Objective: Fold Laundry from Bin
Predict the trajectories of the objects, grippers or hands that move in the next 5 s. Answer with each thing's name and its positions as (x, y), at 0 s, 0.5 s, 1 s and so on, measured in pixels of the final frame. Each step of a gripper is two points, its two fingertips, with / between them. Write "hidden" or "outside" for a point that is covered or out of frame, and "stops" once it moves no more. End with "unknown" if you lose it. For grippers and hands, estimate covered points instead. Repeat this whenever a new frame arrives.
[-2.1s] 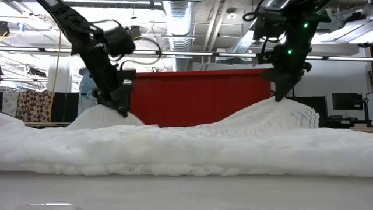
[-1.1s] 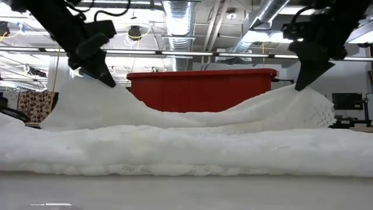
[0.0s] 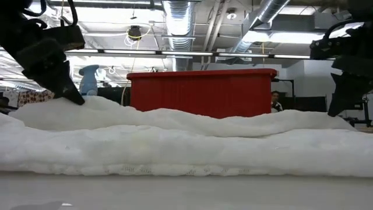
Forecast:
white towel: (178, 142) (179, 143) (179, 143) (179, 143) (179, 143) (179, 143) (179, 143) (180, 144) (180, 142) (174, 146) (175, 150)
robot's left gripper: (84, 101)/(84, 101) (113, 63)/(110, 62) (119, 80)/(115, 78) (118, 81)/(115, 79) (115, 84)/(112, 82) (126, 83)/(122, 81) (112, 99)/(110, 94) (107, 122)/(106, 119) (101, 106)/(101, 106) (64, 97)/(64, 97) (44, 90)/(21, 80)
robot's right gripper: (332, 116)/(335, 113) (304, 103)/(301, 97) (297, 116)/(293, 113) (307, 116)/(307, 116) (340, 114)/(333, 113) (338, 112)/(331, 111) (339, 111)/(331, 110) (340, 111)/(333, 110) (324, 106)/(318, 104) (321, 104)/(316, 103) (288, 92)/(282, 90)

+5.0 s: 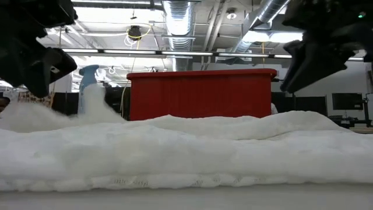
white towel: (175, 150) (176, 151) (176, 151) (178, 151) (178, 152) (178, 153) (178, 153) (180, 153) (185, 151) (185, 149) (183, 148)
robot's left gripper: (44, 90)/(21, 80) (68, 86)/(40, 70) (78, 92)/(60, 84) (63, 120)/(48, 118) (57, 129)/(43, 129) (61, 127)/(48, 128) (61, 127)/(48, 127) (62, 126)/(49, 126) (66, 132)/(58, 133) (57, 146)/(55, 147) (58, 146)/(56, 147)
robot's right gripper: (288, 92)/(282, 90) (298, 111)/(287, 107) (305, 127)/(303, 126) (338, 123)/(334, 122) (301, 103)/(301, 102) (280, 113)/(289, 114) (287, 130)/(299, 129) (299, 139)/(302, 138) (311, 136)/(314, 135) (344, 131)/(347, 129) (308, 129)/(312, 128)

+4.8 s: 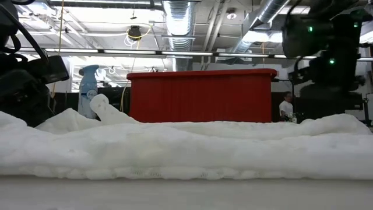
robot's right gripper: (330, 129)/(333, 128) (301, 130)/(309, 127) (296, 131)/(303, 129) (305, 139)/(306, 139) (328, 134)/(329, 134) (337, 124)/(337, 123) (360, 124)/(362, 121) outside outside (370, 101)/outside (332, 113)/(344, 110)

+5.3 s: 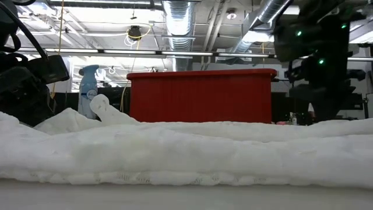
robot's left gripper: (57, 147)/(55, 148) (57, 147)/(55, 147) (57, 147)/(55, 147) (57, 147)/(55, 147) (56, 147)/(54, 148) (56, 148)/(54, 148) (56, 148)/(54, 148) (55, 148)/(53, 148) (53, 137)/(45, 137) (67, 108)/(57, 111) (45, 115)/(40, 119)
robot's right gripper: (325, 126)/(335, 121) (334, 135)/(341, 130) (353, 130)/(353, 129) (369, 125)/outside (343, 120)/(341, 118) outside outside outside outside (295, 63)/(295, 63) (255, 99)/(259, 95)

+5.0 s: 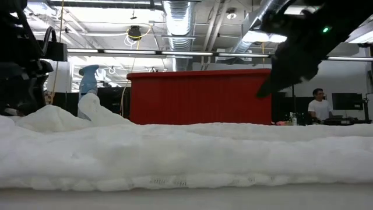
white towel: (186, 153) (186, 153) (185, 149) (185, 149) (185, 149) (184, 148) (179, 145) (179, 146) (183, 149) stops
robot's left gripper: (45, 115)/(40, 119) (41, 134)/(41, 135) (67, 114)/(67, 115) (90, 84)/(86, 85) (77, 94)/(63, 97) (61, 130)/(55, 134) (71, 97)/(70, 97) (62, 99)/(52, 100) (39, 108)/(24, 110) (37, 115)/(21, 119) (33, 128)/(28, 130)
robot's right gripper: (255, 99)/(259, 95) (258, 132)/(261, 126) (258, 137)/(260, 131) (258, 137)/(260, 131) (259, 137)/(261, 132) (257, 137)/(259, 131) (259, 141)/(261, 136) (260, 144)/(262, 138) (256, 143)/(258, 138) stops

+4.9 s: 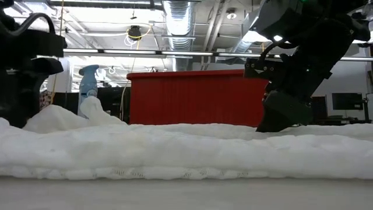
robot's left gripper: (36, 124)/(26, 128) (38, 115)/(38, 115) (61, 97)/(61, 97) (69, 95)/(69, 95) (68, 97)/(68, 97) (57, 112)/(57, 112) (48, 134)/(48, 134) stops
robot's right gripper: (256, 143)/(258, 138) (256, 143)/(258, 138) (256, 144)/(258, 139) (254, 143)/(256, 139) (212, 109)/(218, 110) (264, 133)/(269, 129) (286, 109)/(291, 105) (331, 127)/(333, 123) (328, 124)/(330, 121) (347, 116)/(338, 113) (357, 147)/(337, 134)

